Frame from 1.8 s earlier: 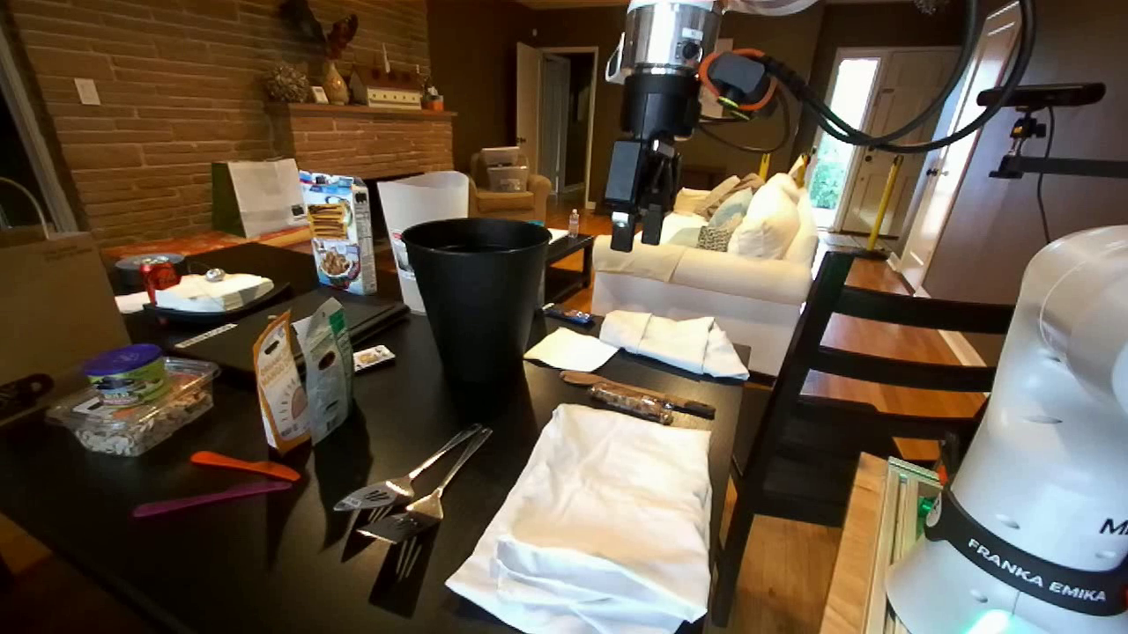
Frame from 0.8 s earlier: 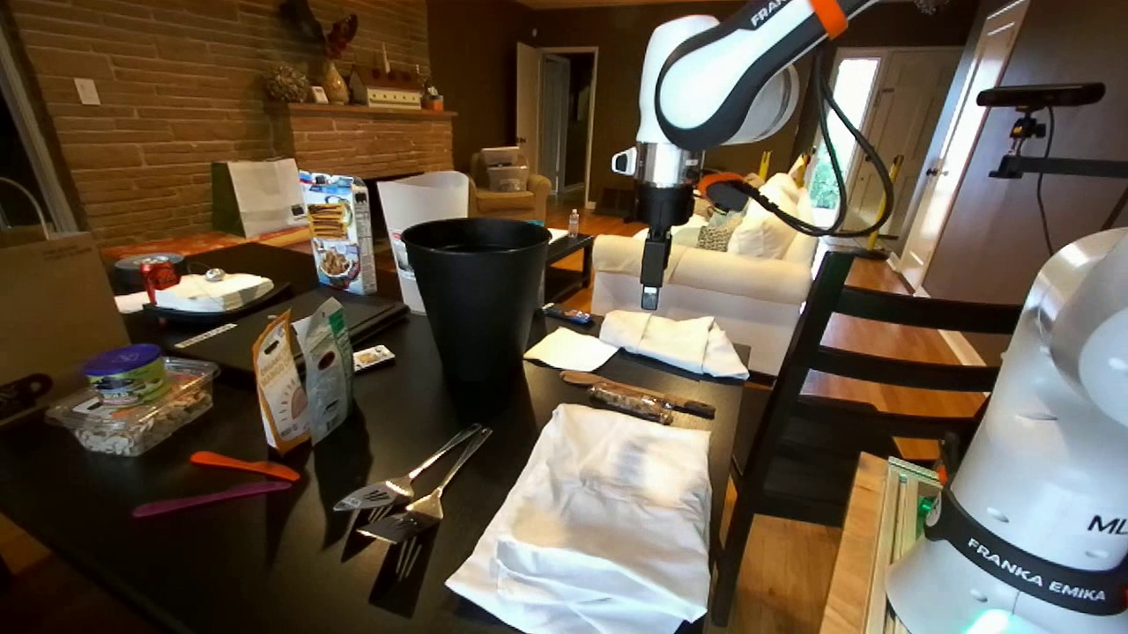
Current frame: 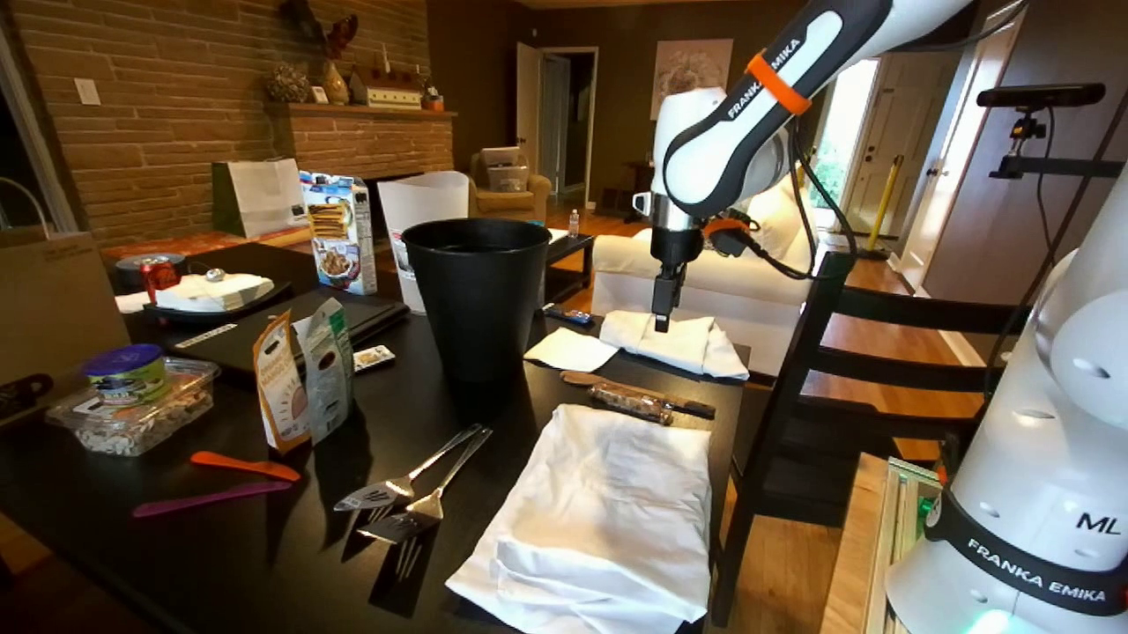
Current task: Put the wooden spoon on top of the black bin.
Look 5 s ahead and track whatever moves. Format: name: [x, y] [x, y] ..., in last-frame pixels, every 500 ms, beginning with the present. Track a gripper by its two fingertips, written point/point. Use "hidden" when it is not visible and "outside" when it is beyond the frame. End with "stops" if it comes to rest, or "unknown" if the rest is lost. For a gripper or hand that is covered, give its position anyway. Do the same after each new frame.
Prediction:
wooden spoon: [636, 393] [636, 393] [636, 393] [636, 392] [634, 390] [633, 389] [632, 389] [634, 375] [643, 348] [651, 303] [641, 245]
gripper: [672, 305]/[662, 329] [684, 344]/[670, 368] [682, 362]/[668, 386] [668, 369]/[651, 391] [655, 375]/[643, 390] [653, 376]/[639, 393] [643, 386]/[638, 391] [637, 379]/[634, 384] [654, 349]/[651, 354] [658, 305]/[655, 309] [648, 235]/[643, 238]

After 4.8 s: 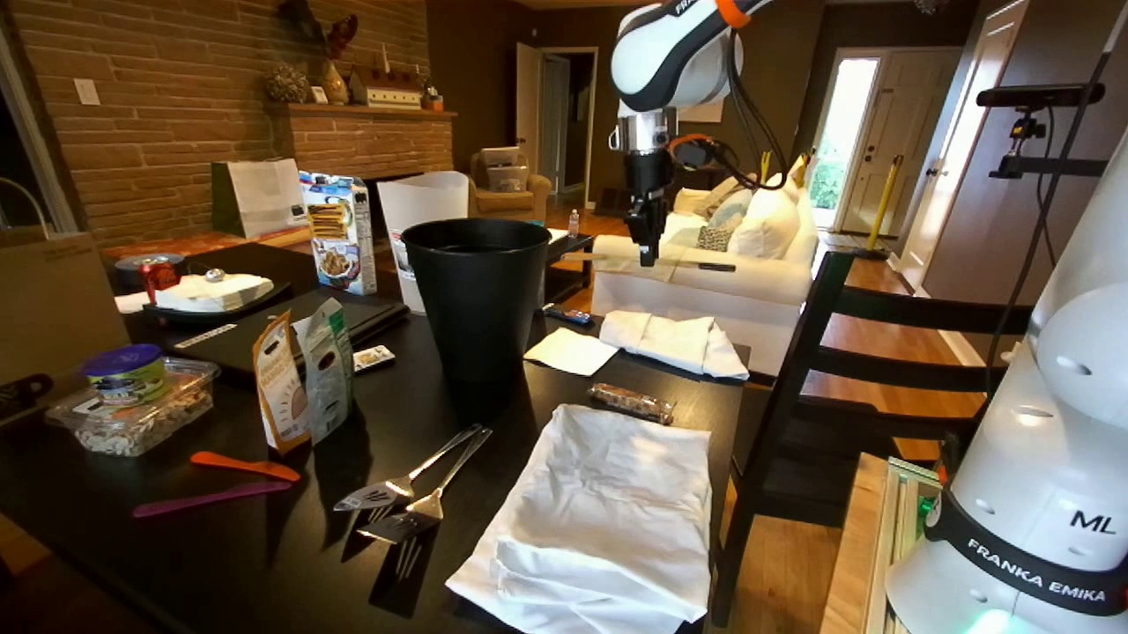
wooden spoon: [645, 261] [635, 221] [634, 220] [622, 221] [589, 224] [551, 228] [537, 229] [533, 227] [519, 228] [505, 232] [495, 235]
gripper: [653, 263]/[650, 266] [641, 218]/[635, 220] [642, 220]/[636, 223] [636, 222]/[630, 225] [593, 229]/[585, 231] [554, 231]/[544, 233] [543, 233]/[532, 234] [541, 232]/[531, 233] [525, 232]/[514, 233] [518, 237]/[507, 238] [509, 239]/[499, 239]

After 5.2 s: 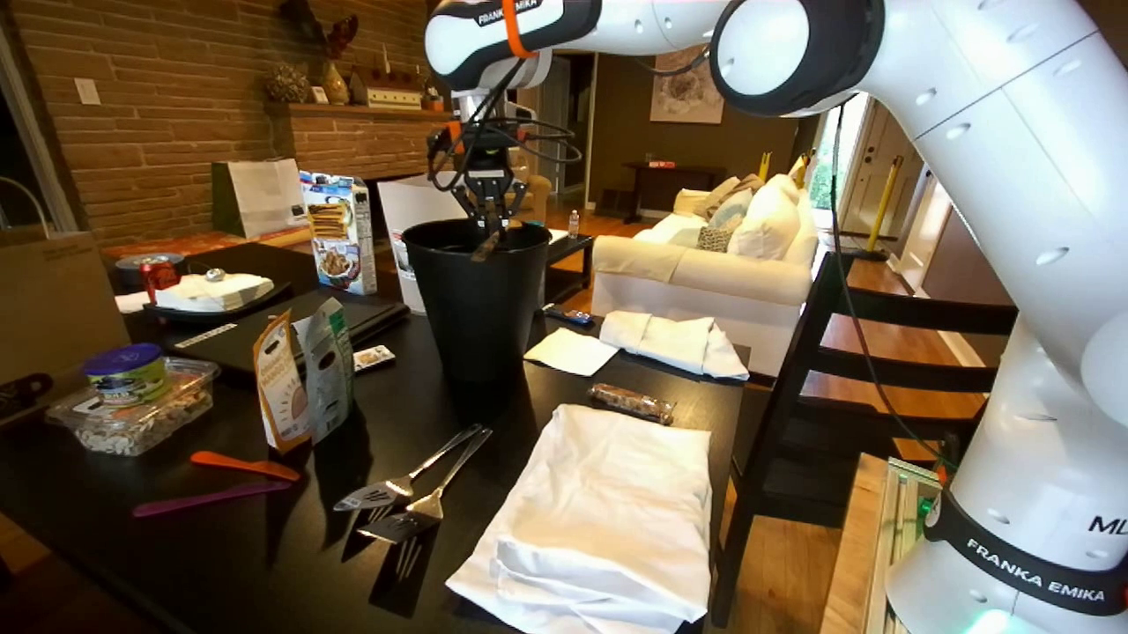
gripper: [504, 239]/[494, 239] [494, 238]/[484, 239] [488, 235]/[478, 235] [488, 233]/[478, 233] [486, 233]/[477, 232] [486, 233]/[476, 232] [485, 232]/[475, 232] [482, 232]/[472, 232] [492, 241]/[461, 239] [493, 222]/[449, 218] [499, 193]/[452, 189]

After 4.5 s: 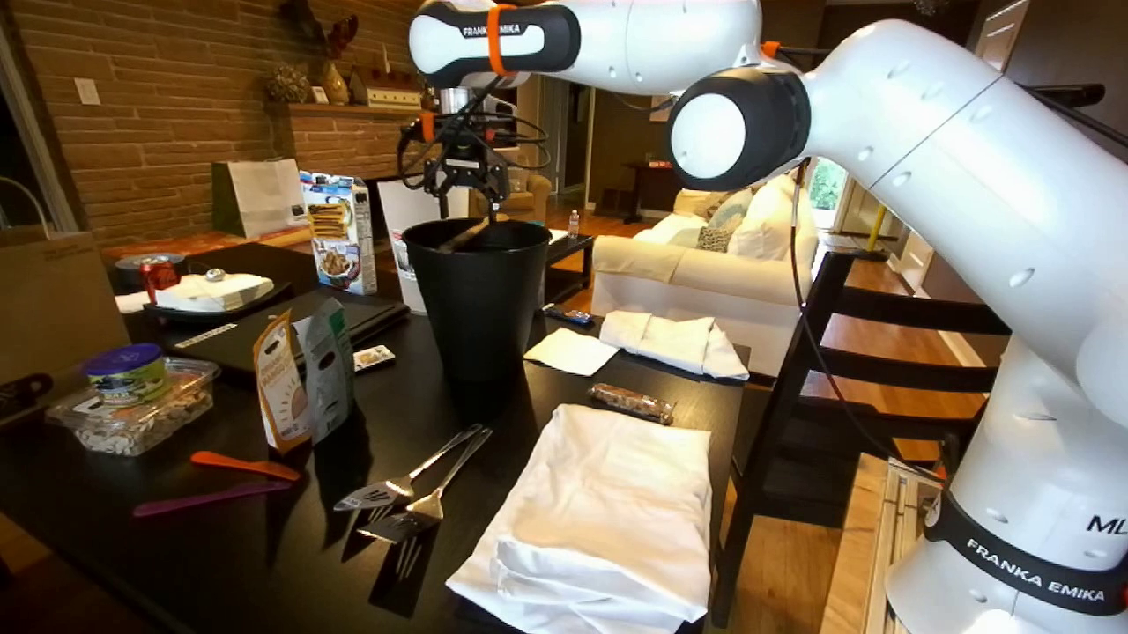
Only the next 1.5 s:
gripper: [493, 221]/[449, 216] [499, 190]/[452, 186] [510, 155]/[461, 152] [526, 133]/[477, 130]

